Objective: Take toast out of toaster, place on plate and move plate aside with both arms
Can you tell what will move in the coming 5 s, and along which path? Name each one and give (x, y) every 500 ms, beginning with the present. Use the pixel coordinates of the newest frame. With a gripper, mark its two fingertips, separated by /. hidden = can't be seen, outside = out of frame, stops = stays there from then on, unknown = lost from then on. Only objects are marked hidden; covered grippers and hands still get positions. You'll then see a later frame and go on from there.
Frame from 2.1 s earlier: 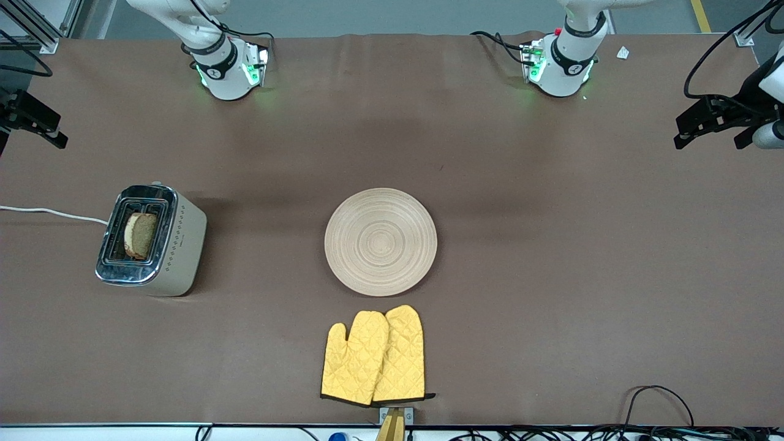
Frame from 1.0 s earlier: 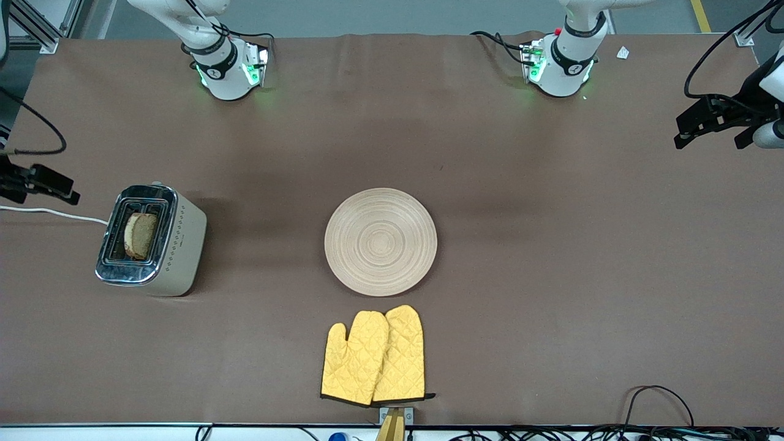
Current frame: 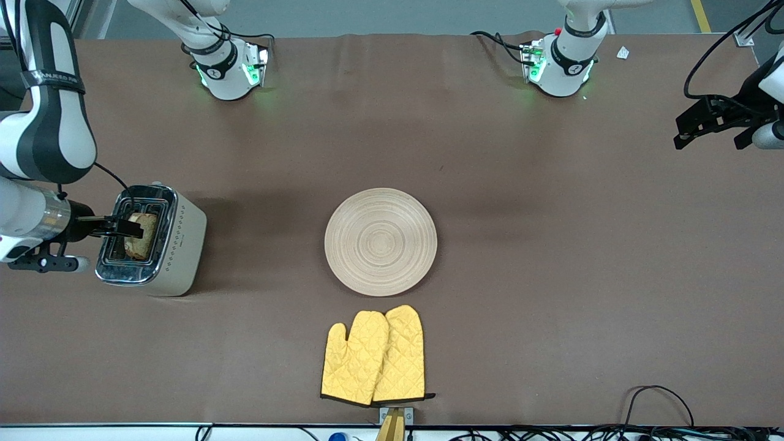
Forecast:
slice of toast: (146, 236) (146, 236) (146, 236) (146, 236) (143, 236) (136, 233) (160, 231) (228, 230) (292, 237) (344, 240) (367, 238)
robot's right gripper: (101, 232)/(140, 234) (115, 234)/(150, 235) (123, 234)/(144, 235) (132, 235)/(135, 235) (130, 235)/(133, 235) (115, 231)/(117, 231) (150, 226)/(153, 226) (210, 220)/(213, 220) (291, 230)/(293, 230) (341, 232)/(344, 232) (366, 222)/(368, 222)

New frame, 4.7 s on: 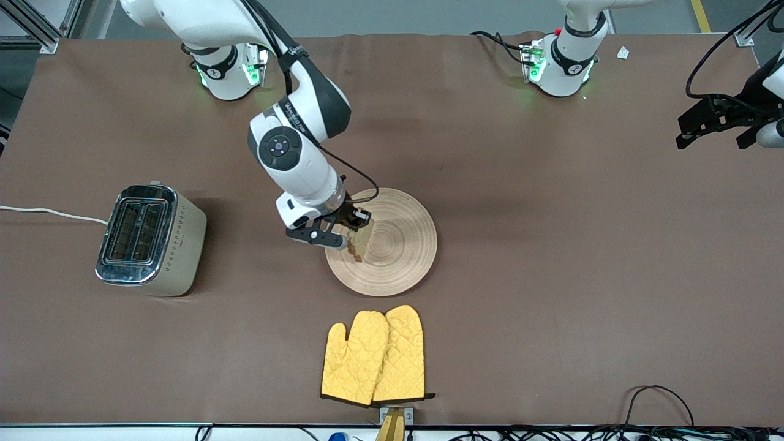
robot's left gripper: (681, 144)/(737, 145) (681, 144)/(737, 145) (681, 144)/(737, 145) (681, 144)/(737, 145) (681, 144)/(736, 145) (661, 153)/(713, 155) (621, 176)/(664, 181) (552, 223)/(583, 234) (504, 237)/(525, 249) (466, 242)/(477, 253) (434, 244)/(444, 252)
robot's right gripper: (354, 227)/(356, 227) (370, 224)/(372, 224) (360, 233)/(362, 234) (349, 234)/(351, 235) (342, 234)/(344, 234) (330, 235)/(337, 235) (314, 233)/(344, 235) (295, 237)/(326, 242) (230, 225)/(263, 233) (156, 211)/(195, 217) (78, 171)/(121, 174)

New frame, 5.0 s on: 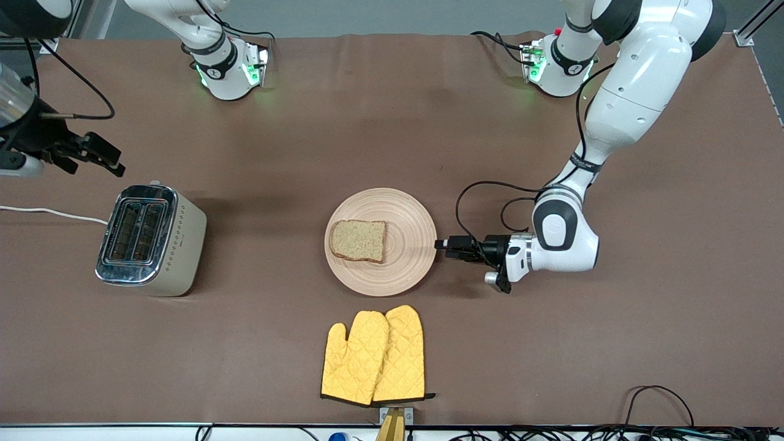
slice of toast: (358, 240) (358, 240) (358, 240) (359, 240) (393, 242) (427, 243) (469, 251) (514, 261) (544, 268) (549, 269) (555, 270)
round wooden plate: (381, 241) (381, 241) (381, 241) (382, 241) (417, 243) (452, 245) (493, 251) (537, 260) (567, 265) (571, 267) (576, 269)
robot's left gripper: (434, 244)/(444, 252) (429, 241)/(438, 248) (428, 241)/(433, 245) (428, 241)/(430, 242) (431, 242)/(433, 243) (492, 246)/(493, 247) (593, 251)/(593, 252) (621, 255)/(621, 255) (621, 255)/(621, 255) (626, 255)/(626, 256) (665, 261)/(669, 262)
robot's right gripper: (77, 171)/(121, 173) (51, 150)/(100, 152) (45, 145)/(97, 145) (43, 127)/(94, 127) (27, 122)/(77, 123) (25, 122)/(75, 122) (24, 122)/(75, 122) (26, 122)/(77, 122) (26, 122)/(78, 122) (13, 119)/(68, 120) outside/(50, 133)

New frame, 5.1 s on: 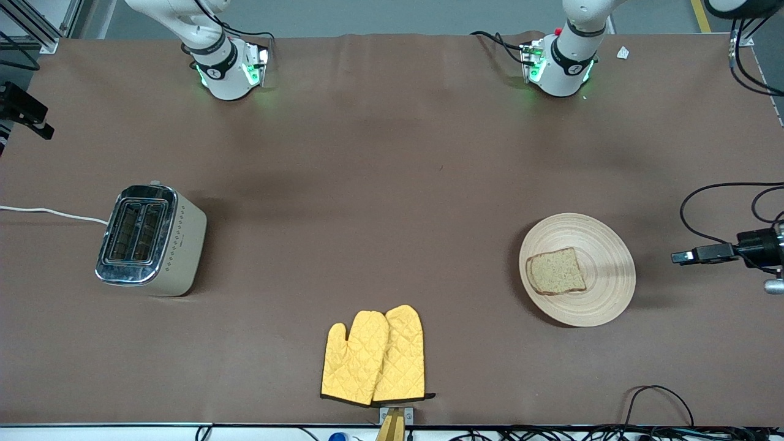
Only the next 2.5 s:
robot's left gripper: (672, 260)/(678, 262) (684, 232)/(716, 237) (681, 182)/(729, 185) (679, 138)/(734, 139) (660, 111)/(714, 113) (666, 113)/(719, 114)
robot's right gripper: outside/(50, 135) outside/(43, 137) outside/(34, 142) outside/(39, 146) outside/(47, 149) outside/(54, 149)

